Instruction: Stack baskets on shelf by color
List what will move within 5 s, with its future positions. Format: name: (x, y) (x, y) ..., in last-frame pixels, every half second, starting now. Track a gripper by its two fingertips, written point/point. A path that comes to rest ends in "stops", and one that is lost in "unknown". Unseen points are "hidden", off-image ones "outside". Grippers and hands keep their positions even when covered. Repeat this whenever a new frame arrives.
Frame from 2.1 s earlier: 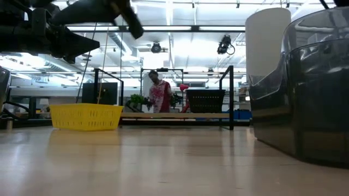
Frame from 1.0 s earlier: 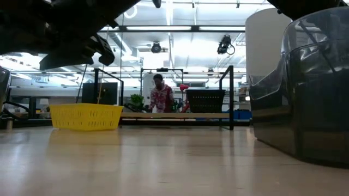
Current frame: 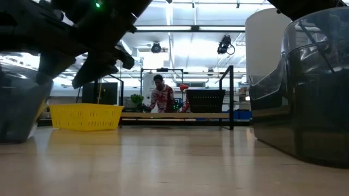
translucent gray plastic bin: (8, 102) (47, 103) (94, 106) (123, 107) (123, 107) (125, 107) (137, 105) (160, 78) (200, 36) (256, 23) (286, 27)
robot's right gripper: (42, 83)/(73, 86) (88, 92)/(109, 89) (151, 104)/(158, 93) (145, 85)/(152, 77) (50, 50)/(79, 64) (59, 87)/(89, 92) (109, 116)/(116, 116) (150, 85)/(150, 85) (195, 16)/(196, 16) outside outside

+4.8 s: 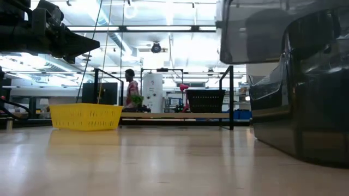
translucent gray plastic bin: (281, 22) (293, 35) (304, 49) (316, 63) (320, 63) (323, 63) (325, 61) (328, 65) (329, 70) (329, 70) (324, 70)
dark translucent nested bins: (311, 95) (313, 95) (315, 95) (317, 95) (320, 95) (322, 94) (323, 94) (328, 93) (329, 93) (329, 93) (324, 94)
robot's right gripper: outside outside outside outside outside outside outside outside outside outside/(342, 74) (339, 101)/(337, 102)

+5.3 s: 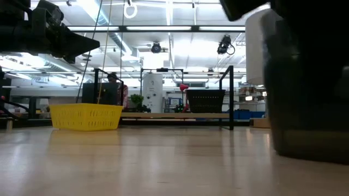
translucent gray plastic bin: (322, 70) (239, 57) (172, 46) (166, 51) (166, 65) (167, 75) (167, 80) (164, 86) stops
dark translucent nested bins: (322, 95) (236, 73) (170, 56) (164, 58) (165, 71) (165, 81) (166, 85) (163, 91) stops
robot's right gripper: (315, 98)/(314, 99) (202, 55)/(202, 56) (152, 43)/(153, 44) (151, 50)/(151, 50) (152, 62)/(152, 62) (152, 74)/(153, 74) (151, 73)/(152, 73) (151, 73)/(153, 73) (152, 56)/(153, 57) (169, 24)/(169, 27) (218, 36)/(216, 39)

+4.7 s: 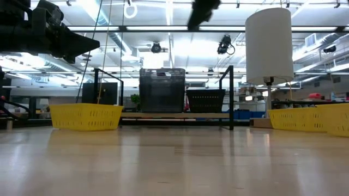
yellow slotted basket: (344, 120) (344, 120) (344, 120) (344, 120) (344, 120) (344, 120) (344, 120) (344, 120) (344, 120) (343, 120) (337, 113)
robot's right gripper: (185, 25)/(185, 28) (241, 55)/(237, 57) (284, 89)/(276, 91) (328, 91)/(318, 94) outside/(345, 95) outside outside outside outside outside outside

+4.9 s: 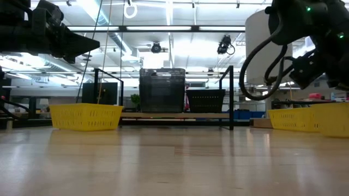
yellow slotted basket: (340, 120) (327, 94) (311, 75) (308, 90) (309, 103) (310, 101) (306, 114) (304, 116) stops
robot's right gripper: outside outside (307, 71)/(308, 71) (295, 84)/(296, 84) (301, 102)/(302, 102) (310, 99)/(310, 99) (297, 91)/(299, 94) (309, 82)/(309, 83) (316, 103)/(316, 102) (266, 111)/(266, 112) (225, 110)/(225, 110)

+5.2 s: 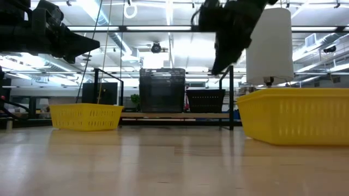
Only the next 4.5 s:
yellow slotted basket: (86, 117) (86, 117) (86, 117) (86, 117) (86, 117) (86, 117) (86, 117) (86, 117) (87, 117) (106, 106)
robot's left gripper: (100, 46)/(99, 45) (100, 46)/(99, 45) (100, 45)/(99, 44) (100, 34)/(99, 33) (89, 61)/(90, 59) (71, 89)/(75, 88) (67, 102)/(71, 103) (65, 105)/(73, 105) (66, 115)/(69, 115) (84, 104)/(84, 104)
robot's right gripper: (213, 80)/(213, 81) (221, 35)/(220, 35) (239, 27)/(239, 27) (249, 32)/(249, 33) (248, 31)/(248, 32) (248, 30)/(248, 31) (245, 37)/(244, 37) (244, 37)/(244, 38) (244, 37)/(244, 37) (245, 40)/(245, 40)

